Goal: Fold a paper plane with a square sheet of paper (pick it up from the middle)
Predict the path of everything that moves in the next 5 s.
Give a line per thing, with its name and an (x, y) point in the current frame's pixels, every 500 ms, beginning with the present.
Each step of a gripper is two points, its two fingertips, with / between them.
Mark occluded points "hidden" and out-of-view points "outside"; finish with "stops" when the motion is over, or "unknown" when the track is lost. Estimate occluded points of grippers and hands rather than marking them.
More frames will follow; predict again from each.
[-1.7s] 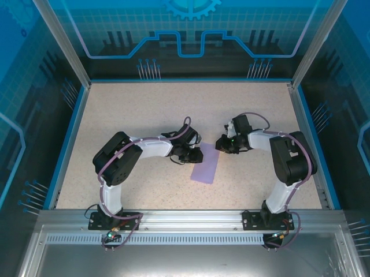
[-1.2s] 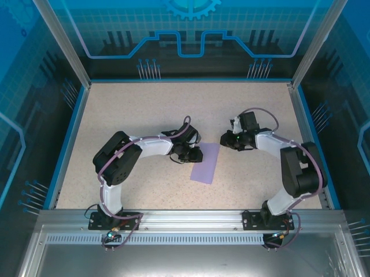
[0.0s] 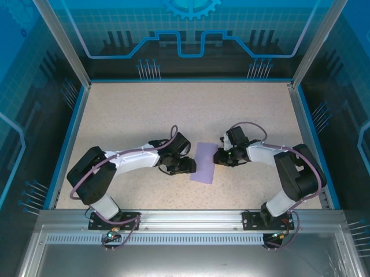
robot's left gripper: (183, 172)/(193, 171) (185, 175)/(195, 172) (189, 174)/(198, 171) (189, 178)/(198, 175) (190, 178)/(194, 176) (193, 175)/(193, 175) (198, 171)/(199, 171) (205, 169)/(205, 169) (209, 169)/(209, 169) stops
robot's right gripper: (214, 161)/(216, 162) (214, 162)/(216, 162) (214, 162)/(216, 162) (214, 162)/(216, 162) (214, 162)/(216, 162) (215, 162)/(216, 162) (214, 161)/(217, 161) (214, 167)/(216, 168) (214, 173)/(215, 173) (213, 175)/(213, 176) (213, 176)/(213, 176)

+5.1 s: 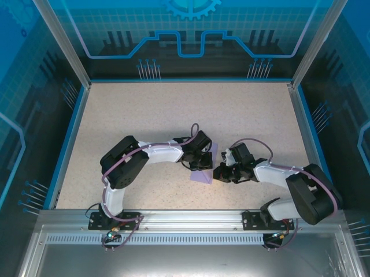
robot's left gripper: (210, 168)/(210, 168) (210, 167)/(210, 167) (210, 166)/(210, 166) (210, 165)/(210, 165) (210, 165)/(211, 165) (210, 165)/(211, 165) (207, 160)/(211, 160) (202, 149)/(207, 148) (205, 166)/(207, 165) stops

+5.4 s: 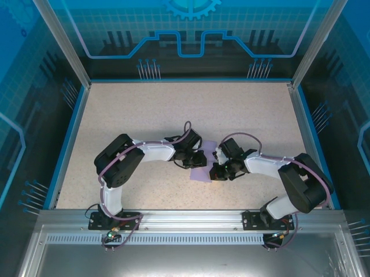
robot's left gripper: (202, 165)/(204, 165) (198, 160)/(200, 160) (193, 154)/(195, 154) (197, 152)/(199, 152) (200, 166)/(202, 166) (201, 166)/(203, 166) (201, 166)/(203, 165) (201, 166)/(203, 165) (202, 165)/(204, 164) (210, 177)/(211, 177) (212, 180)/(214, 180)
robot's right gripper: (211, 178)/(211, 178) (211, 178)/(211, 178) (211, 178)/(211, 178) (211, 178)/(211, 178) (211, 178)/(211, 178) (213, 178)/(217, 178) (210, 169)/(211, 169) (212, 166)/(213, 166) stops

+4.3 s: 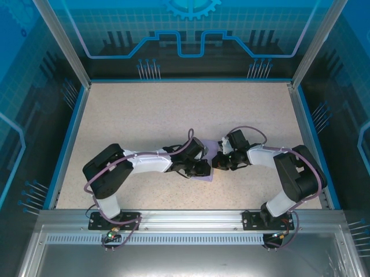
purple folded paper: (205, 159) (205, 159) (205, 160) (204, 160) (204, 160) (204, 160) (204, 159) (204, 156) (205, 147) (207, 140) (207, 141)
robot's left gripper: (207, 174)/(209, 174) (212, 179)/(214, 179) (212, 182)/(214, 182) (202, 170)/(209, 170) (194, 162)/(203, 160) (196, 163)/(204, 161) (202, 161)/(204, 160) (202, 153)/(202, 153) (200, 143)/(201, 142) (202, 136)/(203, 135) (201, 138)/(202, 136)
robot's right gripper: (212, 166)/(212, 166) (212, 166)/(213, 166) (212, 166)/(213, 166) (212, 166)/(213, 167) (211, 163)/(213, 164) (212, 165)/(214, 165) (213, 164)/(216, 164) (213, 159)/(219, 162) (209, 146)/(214, 153) (210, 139)/(212, 149) (210, 136)/(212, 145)

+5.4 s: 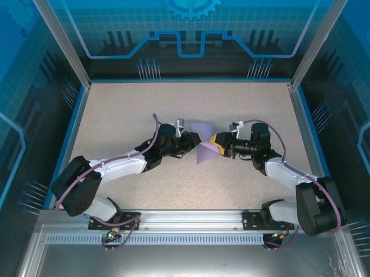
purple folded paper: (205, 143) (207, 144) (209, 145) (213, 145) (222, 145) (220, 148) (211, 156) (205, 160) (199, 164) stops
robot's left gripper: (200, 141)/(202, 139) (198, 141)/(201, 138) (195, 144)/(201, 139) (187, 145)/(197, 139) (183, 145)/(197, 139) (171, 143)/(185, 136) (147, 142)/(162, 132) (147, 145)/(162, 136) (150, 147)/(164, 138) (169, 156)/(182, 150) (190, 163)/(199, 161)
robot's right gripper: (210, 140)/(212, 145) (211, 145)/(212, 148) (212, 147)/(212, 148) (219, 150)/(219, 150) (224, 148)/(224, 148) (228, 149)/(228, 149) (212, 159)/(212, 158) (195, 174)/(198, 171) (188, 176)/(197, 169) (204, 164)/(213, 162) (214, 164)/(222, 164)

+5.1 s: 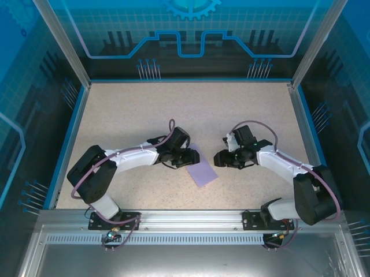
robot's left gripper: (189, 163)/(198, 161) (185, 164)/(191, 163) (185, 165)/(190, 164) (185, 165)/(190, 164) (185, 165)/(190, 164) (185, 165)/(190, 164) (185, 165)/(190, 164) (186, 161)/(192, 160) (181, 161)/(186, 160) stops
robot's right gripper: (215, 163)/(223, 164) (216, 165)/(224, 166) (213, 169)/(220, 171) (213, 171)/(219, 173) (212, 171)/(216, 172) (209, 171)/(210, 171) (203, 168)/(203, 168) (199, 170)/(199, 170) (197, 170)/(197, 170) stops

